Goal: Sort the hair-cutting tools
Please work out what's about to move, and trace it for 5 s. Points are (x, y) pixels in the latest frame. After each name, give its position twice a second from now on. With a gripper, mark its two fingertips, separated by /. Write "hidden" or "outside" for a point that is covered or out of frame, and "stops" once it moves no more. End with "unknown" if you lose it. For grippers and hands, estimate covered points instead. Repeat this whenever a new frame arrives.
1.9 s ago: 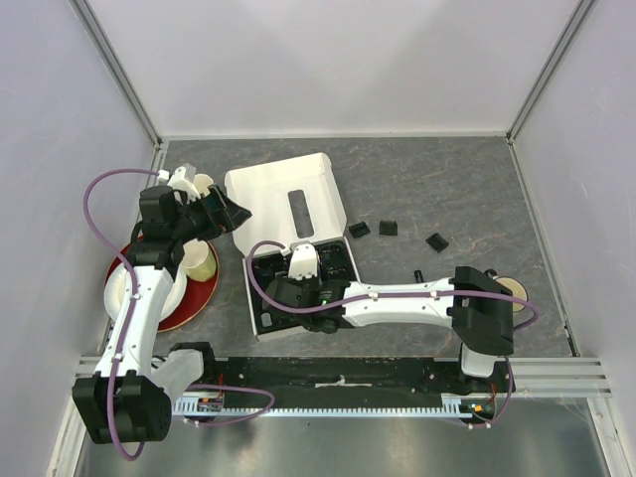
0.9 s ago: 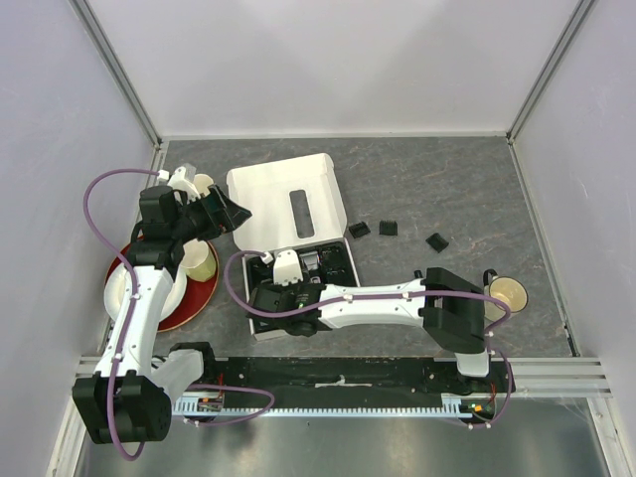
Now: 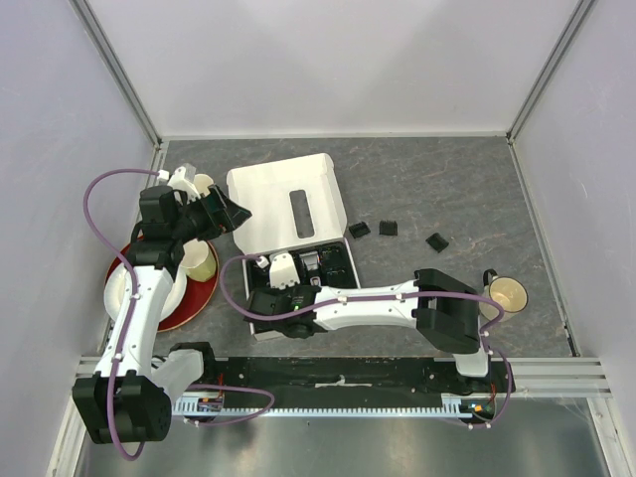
robot's right gripper: (288, 304)/(295, 301) (287, 302)/(295, 299) (336, 255)/(359, 255) (408, 267)/(434, 273) (417, 281)/(437, 287) (421, 282)/(427, 283) (413, 270)/(413, 270) (353, 241)/(353, 241) (306, 254)/(306, 254) (292, 260)/(292, 260) (297, 264)/(297, 264)

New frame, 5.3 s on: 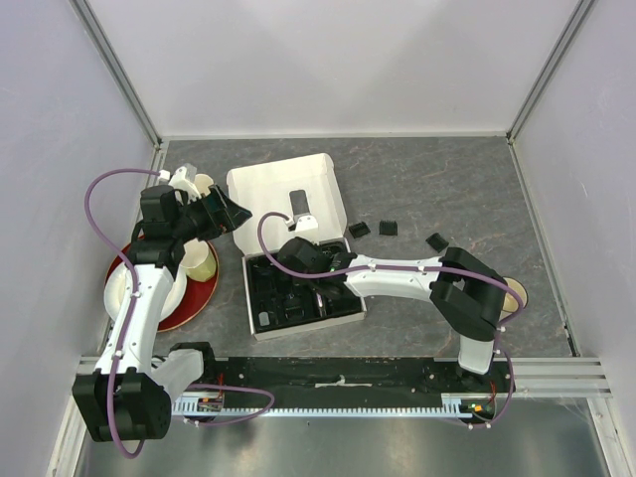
black comb guard: (436, 241) (436, 241) (436, 241) (436, 241) hidden hidden (436, 241) (436, 241) (436, 242) (435, 244) (415, 237)
robot's left gripper: (227, 222)/(249, 213) (227, 222)/(249, 213) (227, 222)/(249, 213) (227, 222)/(249, 213) (227, 222)/(249, 213) (227, 222)/(249, 213) (227, 222)/(249, 213) (226, 221)/(248, 213) (226, 221)/(248, 213) (228, 221)/(250, 213) (275, 223)/(292, 229)
robot's right gripper: (299, 266)/(299, 266) (296, 268)/(302, 266) (295, 266)/(299, 265) (297, 268)/(297, 268) (295, 261)/(309, 257) (372, 216)/(397, 218) (428, 227)/(457, 241) (431, 237)/(456, 253) (430, 236)/(453, 251) (438, 234)/(450, 242) (418, 230)/(429, 240)

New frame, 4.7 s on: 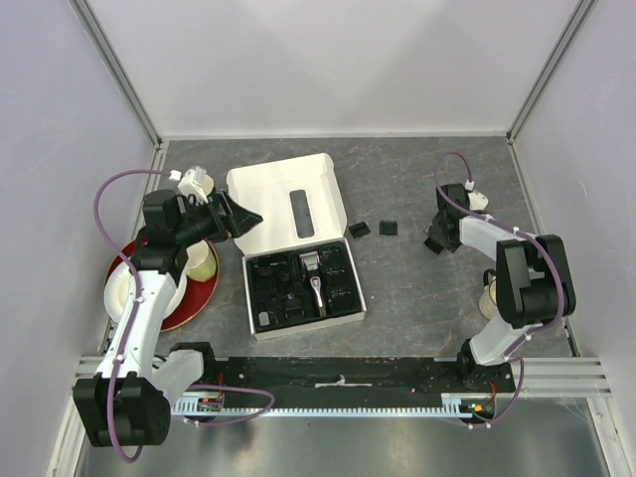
black comb guard: (434, 244) (397, 230) (384, 220) (381, 218) (381, 218) (379, 219) (370, 229) (343, 258) (335, 287) (337, 297) (339, 297)
robot's left gripper: (241, 221)/(261, 217) (307, 231)/(322, 242) (360, 232)/(381, 239) (379, 215)/(392, 220) (381, 216)/(388, 218) (384, 217)/(384, 217) (376, 234)/(376, 234) (351, 260)/(351, 260) (341, 292)/(341, 292) (345, 300)/(345, 300) (350, 299)/(350, 299)
robot's right gripper: (434, 235)/(446, 244) (395, 219)/(404, 231) (382, 209)/(389, 222) (380, 203)/(387, 216) (380, 203)/(387, 216) (380, 202)/(387, 216) (390, 211)/(410, 230) (401, 251)/(425, 263) (401, 269)/(425, 280) (400, 275)/(424, 285) (399, 277)/(423, 288)

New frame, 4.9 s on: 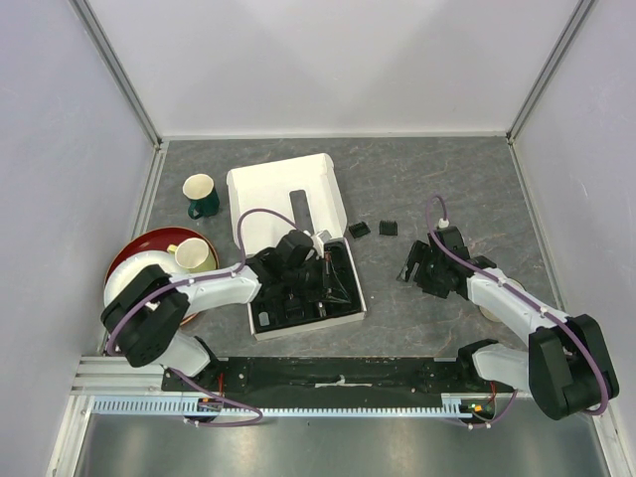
black comb guard: (388, 228) (388, 228) (388, 228) (388, 228) (388, 228) (388, 228) (388, 228) (388, 228) (388, 228) (388, 227) (386, 214)
robot's left gripper: (349, 299)/(349, 299) (350, 300)/(353, 300) (329, 300)/(343, 298) (334, 294)/(336, 294) (341, 298)/(342, 298) (341, 300)/(342, 300) (334, 271)/(348, 273) (303, 237)/(331, 244) (294, 240)/(323, 247) (291, 243)/(319, 250) (316, 245)/(338, 258)
robot's right gripper: (399, 278)/(423, 288) (398, 276)/(422, 287) (398, 277)/(421, 287) (397, 277)/(420, 287) (397, 277)/(420, 288) (397, 276)/(420, 287) (398, 252)/(424, 262) (379, 225)/(408, 230) (381, 224)/(405, 225) (383, 223)/(399, 225) (384, 196)/(400, 203)

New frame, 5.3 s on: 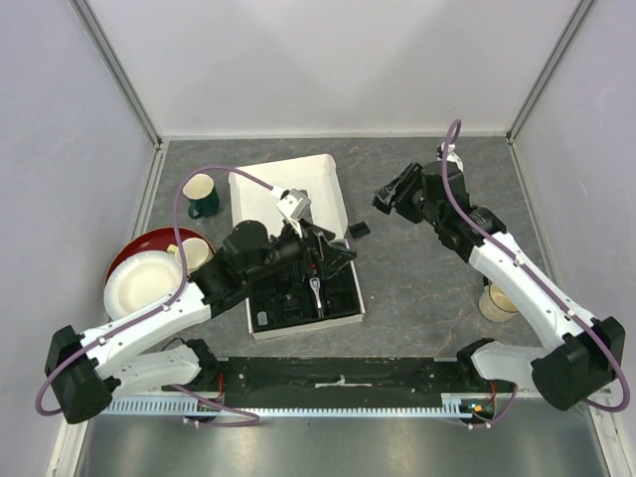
black comb guard: (382, 203) (384, 200) (388, 197) (392, 195) (392, 198) (391, 197) (381, 198) (347, 198) (327, 232) (331, 267) (333, 275)
robot's left gripper: (336, 235)/(356, 252) (363, 215)/(385, 231) (386, 192)/(397, 199) (388, 192)/(401, 200) (385, 194)/(405, 206) (391, 199)/(396, 202) (398, 203)/(398, 203) (369, 207)/(369, 207) (331, 240)/(331, 240) (338, 275)/(338, 275) (341, 278)/(341, 278)
robot's right gripper: (380, 192)/(393, 201) (384, 186)/(395, 198) (388, 185)/(397, 196) (389, 185)/(399, 197) (391, 189)/(400, 201) (392, 187)/(400, 199) (391, 186)/(398, 199) (394, 190)/(414, 210) (389, 231)/(417, 245) (387, 245)/(415, 258) (388, 250)/(416, 263)

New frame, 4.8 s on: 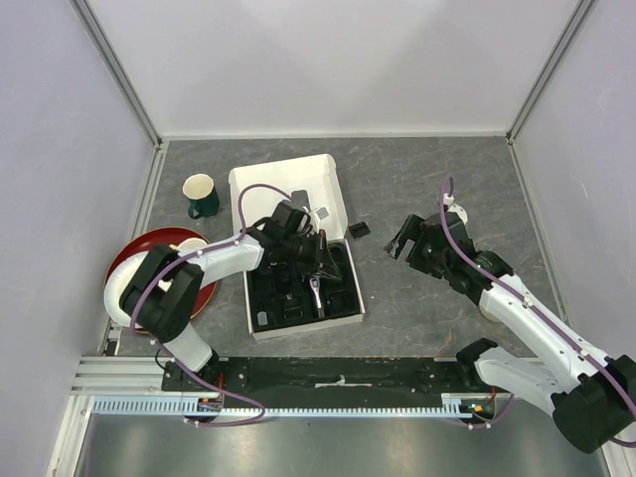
robot's left gripper: (340, 277)/(340, 277) (341, 280)/(341, 280) (339, 280)/(339, 280) (342, 280)/(342, 280) (329, 282)/(340, 278) (325, 279)/(332, 277) (326, 278)/(330, 277) (324, 275)/(332, 274) (313, 255)/(329, 254) (307, 207)/(328, 208) (290, 215)/(313, 217)
robot's right gripper: (388, 247)/(415, 260) (388, 251)/(416, 264) (387, 252)/(415, 265) (388, 254)/(415, 266) (388, 254)/(415, 266) (388, 254)/(415, 267) (388, 256)/(415, 268) (387, 255)/(415, 268) (392, 260)/(421, 272) (395, 234)/(425, 246) (384, 206)/(415, 219)

